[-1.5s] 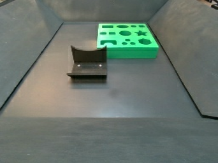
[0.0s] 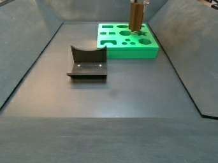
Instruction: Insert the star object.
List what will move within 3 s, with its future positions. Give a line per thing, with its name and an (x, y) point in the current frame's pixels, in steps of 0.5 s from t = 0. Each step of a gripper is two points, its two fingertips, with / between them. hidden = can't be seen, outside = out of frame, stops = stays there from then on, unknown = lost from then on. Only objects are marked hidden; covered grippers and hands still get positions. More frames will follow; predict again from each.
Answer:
brown star-shaped peg: (136, 17) (142, 19) (141, 21) (141, 21) (143, 21) (143, 21) (142, 23)
gripper: (133, 9)/(142, 11) (138, 11)/(148, 13) (138, 13)/(147, 15) (138, 13)/(146, 15) (139, 13)/(148, 15) (139, 13)/(148, 15) (138, 15)/(147, 17)

